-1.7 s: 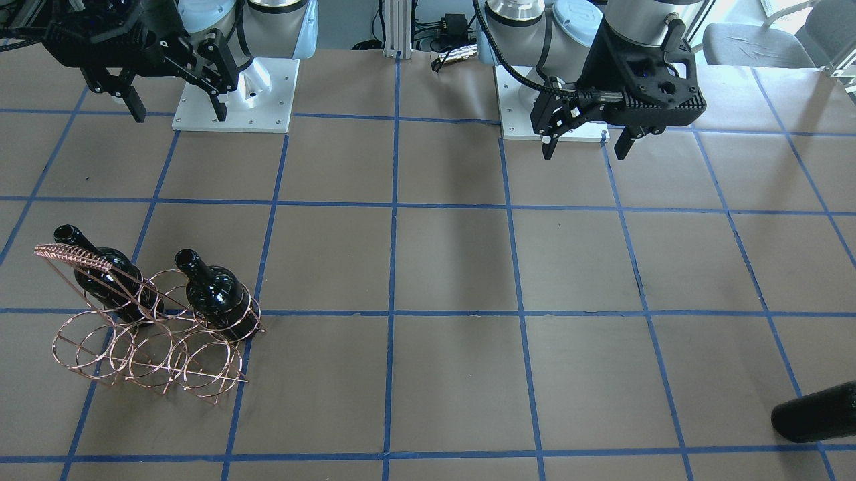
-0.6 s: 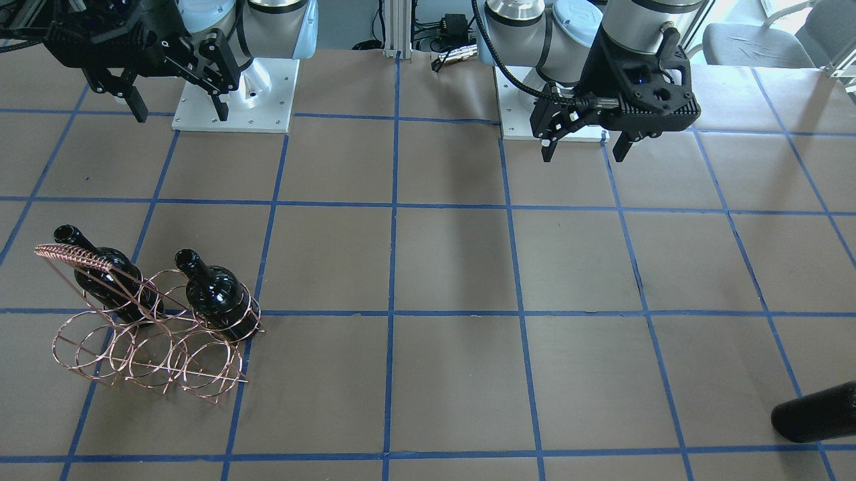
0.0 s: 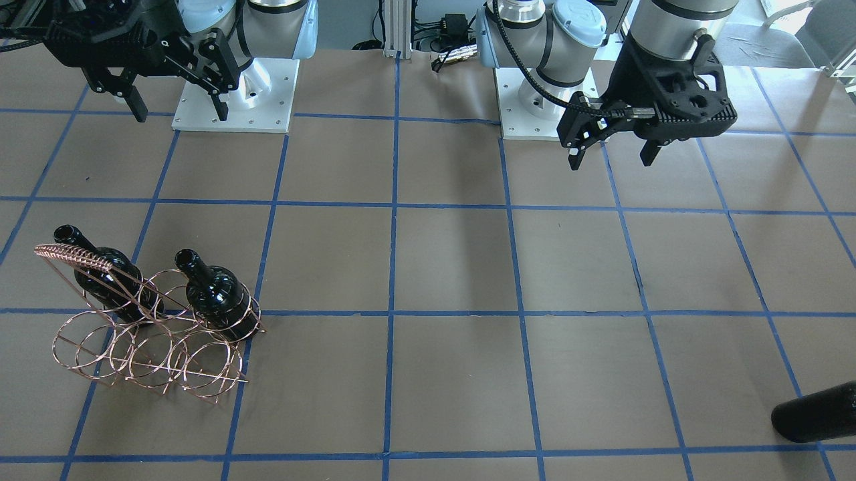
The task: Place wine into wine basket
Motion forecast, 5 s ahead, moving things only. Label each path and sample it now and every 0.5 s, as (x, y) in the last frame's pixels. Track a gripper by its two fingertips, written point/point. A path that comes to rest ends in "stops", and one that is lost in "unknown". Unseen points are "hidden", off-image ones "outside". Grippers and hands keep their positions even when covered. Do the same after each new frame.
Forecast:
dark wine bottle: (831, 410) (831, 410) (831, 410) (831, 410) (831, 410) (831, 410) (831, 410) (831, 410) (831, 410) (827, 402) (824, 392)
robot's left gripper: (639, 162)/(574, 166) (669, 169)/(605, 176) (794, 206)/(728, 213) outside outside outside outside outside outside outside outside

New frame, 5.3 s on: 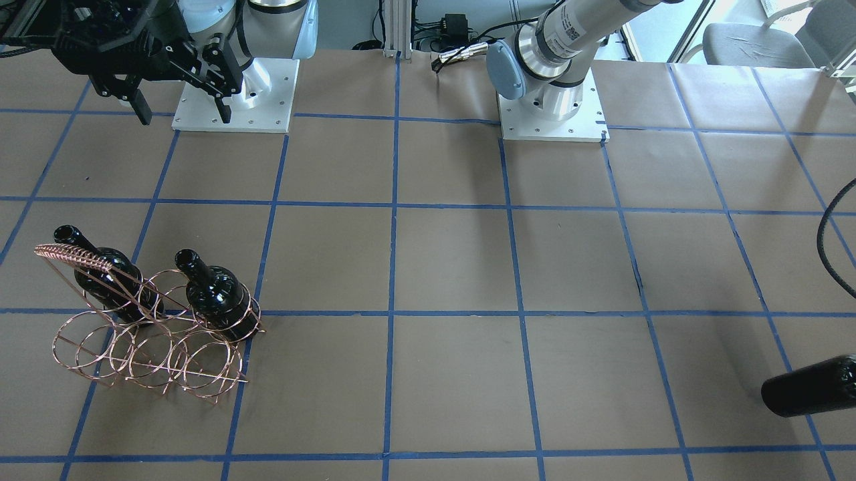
dark wine bottle: (821, 385) (737, 365) (653, 345) (579, 324) (552, 299) (524, 273) (514, 264) stops
robot's left gripper: outside (841, 366)/(821, 368) (725, 347)/(705, 350) (611, 306)/(590, 309) (577, 266)/(556, 269) (549, 248)/(529, 250) (539, 247)/(519, 248) (537, 248)/(517, 249) (557, 234)/(503, 238) (603, 217)/(540, 224) (719, 223)/(660, 237)
robot's right gripper: (226, 115)/(152, 116) (225, 115)/(152, 116) (224, 115)/(150, 116) (222, 116)/(147, 117) (214, 117)/(138, 116) (209, 117)/(133, 115) (209, 116)/(133, 115) (210, 114)/(134, 113) (209, 117)/(133, 116) (235, 115)/(162, 120) (246, 124)/(177, 127)

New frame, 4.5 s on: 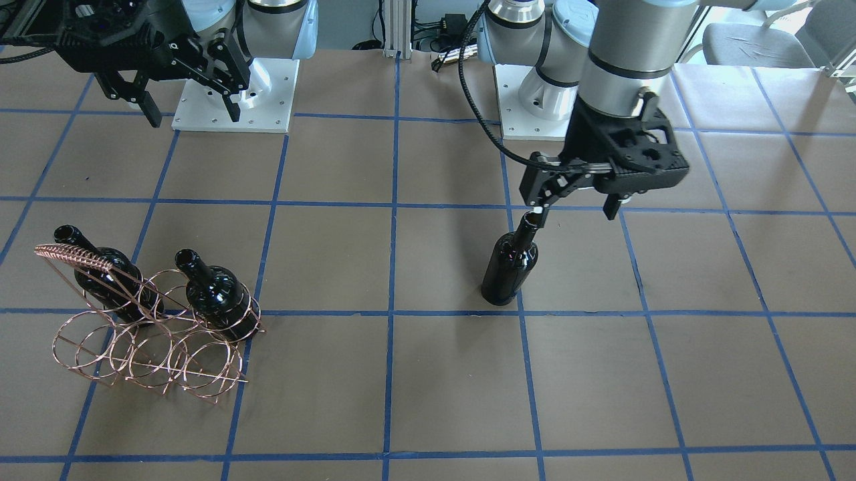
robot's left gripper: (603, 217)/(539, 224) (719, 223)/(660, 237) (798, 209)/(745, 225) (813, 199)/(760, 213) (811, 200)/(759, 214) (809, 201)/(756, 214) stops
robot's right gripper: (235, 115)/(162, 120) (246, 124)/(177, 127) (300, 141)/(232, 139) (451, 176)/(386, 170) (525, 177)/(469, 170) (552, 196)/(497, 190) (556, 210)/(502, 205) (550, 215)/(502, 211) (544, 219)/(504, 216) (543, 222)/(509, 220) (544, 224)/(512, 223)

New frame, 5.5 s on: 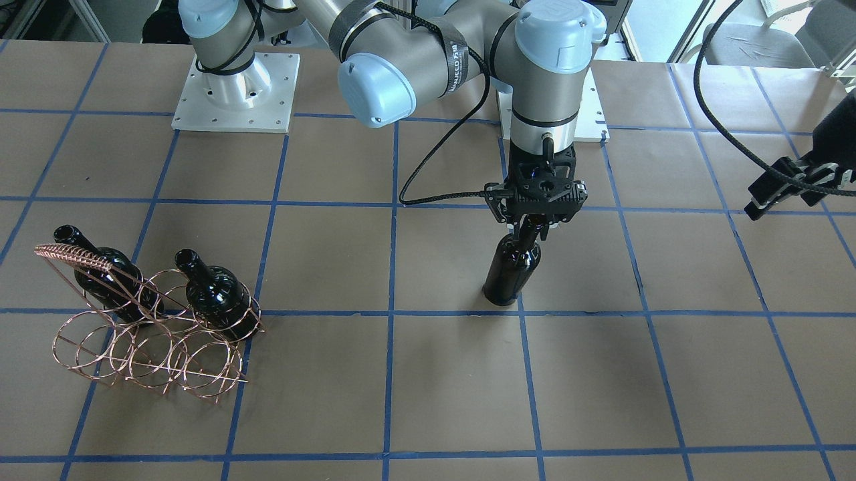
dark wine bottle: (514, 263) (518, 262) (491, 246) (395, 209) (254, 185) (167, 187) (131, 216) (126, 236) (127, 252) (129, 265) (133, 265)
robot's left gripper: (804, 202)/(752, 215) (802, 203)/(750, 216) (797, 200)/(745, 212) (763, 195)/(705, 205) (692, 194)/(627, 199) (662, 191)/(596, 192) (658, 187)/(592, 188) stops
robot's right gripper: (541, 224)/(514, 224) (537, 224)/(516, 223) (519, 208)/(497, 207) (413, 164)/(388, 164) (256, 121)/(228, 122) (130, 138)/(100, 140) (101, 173)/(72, 175) (99, 198)/(72, 198) (98, 220)/(72, 220) (103, 225)/(77, 226) (107, 226)/(82, 227)

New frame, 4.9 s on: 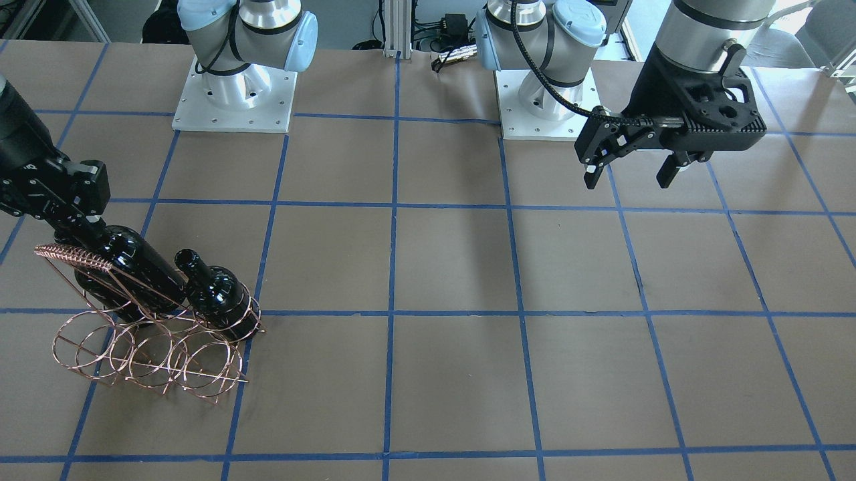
dark wine bottle: (132, 265) (135, 267) (140, 272) (146, 277) (151, 282) (153, 284) (155, 287) stops
robot's right gripper: (107, 226)/(81, 226) (110, 229)/(84, 229) (119, 234)/(94, 234) (128, 243)/(104, 243) (138, 247)/(115, 247) (142, 249)/(120, 248) (145, 253)/(123, 252) (151, 250)/(97, 245) (201, 205)/(135, 194) (275, 167)/(208, 161) (267, 158)/(197, 159)

